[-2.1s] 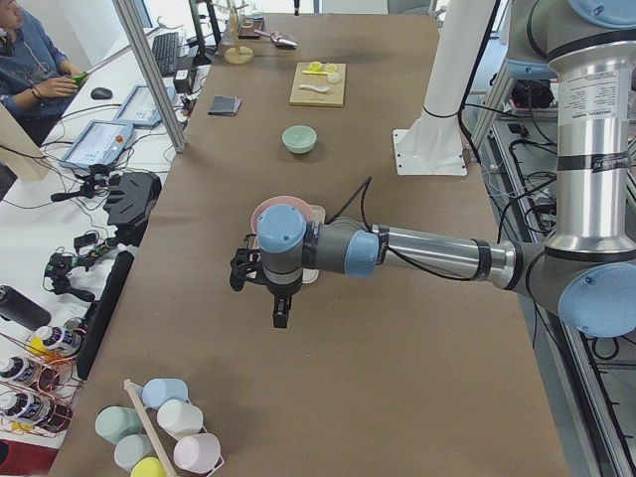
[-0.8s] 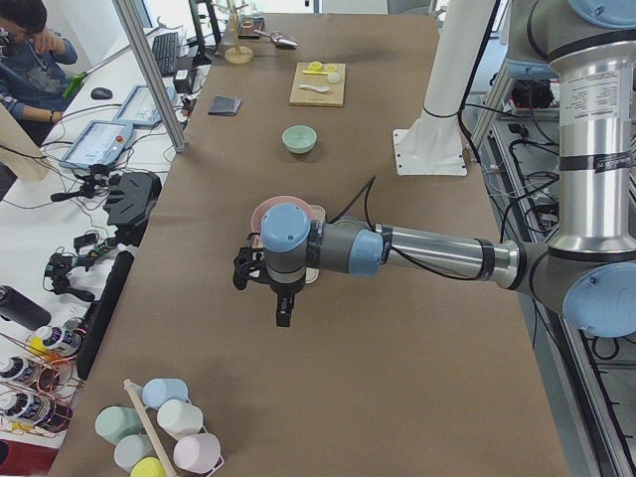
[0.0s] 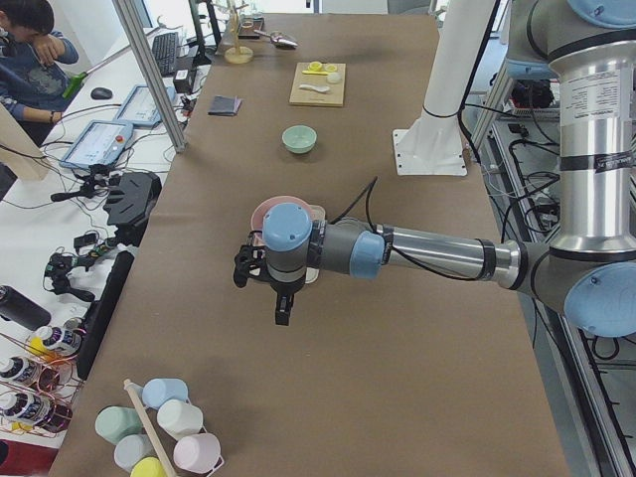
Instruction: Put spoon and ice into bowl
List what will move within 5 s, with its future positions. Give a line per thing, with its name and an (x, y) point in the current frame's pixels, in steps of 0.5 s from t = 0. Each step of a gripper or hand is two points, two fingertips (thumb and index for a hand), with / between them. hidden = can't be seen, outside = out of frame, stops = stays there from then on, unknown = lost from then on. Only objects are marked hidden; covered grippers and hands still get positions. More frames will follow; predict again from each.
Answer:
white spoon: (314, 88) (314, 88) (314, 88) (314, 88) (314, 88) (314, 88) (313, 90) (305, 97) (296, 105) (284, 115) hidden
hand on the left: (62, 113)/(65, 117) (62, 113)/(65, 117) (62, 113)/(65, 117) (62, 113)/(65, 117) (62, 113)/(65, 117) (62, 113)/(65, 117) (62, 113)/(65, 117) (62, 113)/(65, 117) (62, 113)/(65, 117) (62, 113)/(65, 117) (52, 95)/(55, 97)
hand on the right: (34, 42)/(29, 38) (32, 44)/(25, 50) (39, 45)/(34, 51) (47, 45)/(45, 50) (45, 44)/(41, 47) (41, 44)/(37, 44) (39, 44)/(33, 42) (38, 44)/(31, 42) (35, 43)/(28, 41) (27, 41)/(20, 36) (33, 49)/(29, 44)
robot's left gripper: (284, 318)/(291, 284) (279, 312)/(286, 278) (265, 274)/(274, 243) (260, 237)/(267, 211) (262, 218)/(268, 194) (262, 214)/(268, 190) (261, 213)/(267, 189) (261, 212)/(268, 190) (267, 223)/(275, 205) (276, 229)/(282, 214) (279, 230)/(285, 216)
robot's right gripper: (308, 5)/outside (307, 10)/(307, 4) (304, 37)/(306, 29) (308, 66)/(310, 58) (307, 84)/(309, 76) (309, 87)/(310, 82) (308, 88)/(308, 86) (300, 91)/(301, 89) (289, 102)/(290, 101) (276, 111)/(278, 110) (270, 121)/(272, 120)

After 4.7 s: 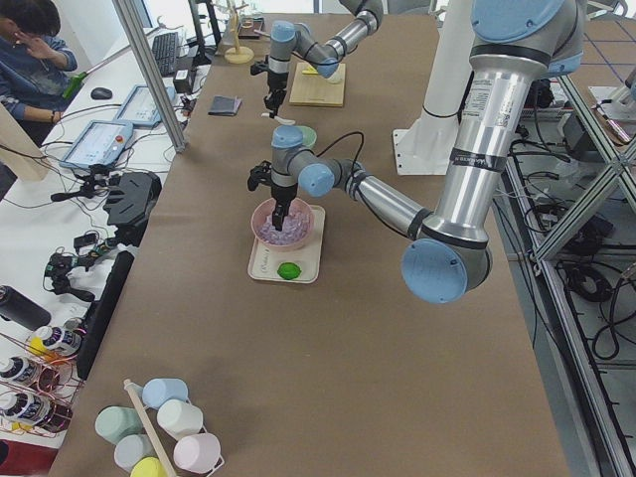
white spoon: (279, 119) hidden hidden hidden hidden hidden (293, 137) hidden hidden hidden hidden
clear ice cube: (281, 226) (282, 225) (282, 224) (282, 217) (282, 201) (284, 166) (292, 136) hidden hidden hidden hidden
hand on the left: (62, 113)/(65, 117) (45, 80)/(48, 80) (27, 47)/(31, 43) (30, 36)/(34, 33) (52, 49)/(57, 52) (74, 81)/(81, 85) stops
hand on the right: (24, 40)/(16, 34) (41, 56)/(39, 53) (58, 72)/(62, 72) (69, 77)/(75, 80) (74, 72)/(79, 77) (78, 74)/(84, 78) (83, 74)/(88, 77) stops
robot's left gripper: (278, 230)/(284, 216) (280, 230)/(286, 216) (283, 229)/(287, 220) (284, 226)/(286, 222) (282, 201)/(284, 197) (284, 163)/(285, 159) (291, 135)/(292, 131) (290, 141)/(292, 131) (277, 160)/(283, 141) (250, 197)/(263, 179) (235, 266)/(254, 243)
robot's right gripper: (272, 116)/(274, 114) (271, 124)/(273, 123) (273, 126)/(275, 125) (274, 117)/(281, 113) (274, 93)/(285, 89) (286, 73)/(292, 68) (296, 60)/(299, 54) (306, 50)/(308, 43) (308, 42)/(310, 35) (309, 37)/(311, 29) (310, 34)/(311, 27)

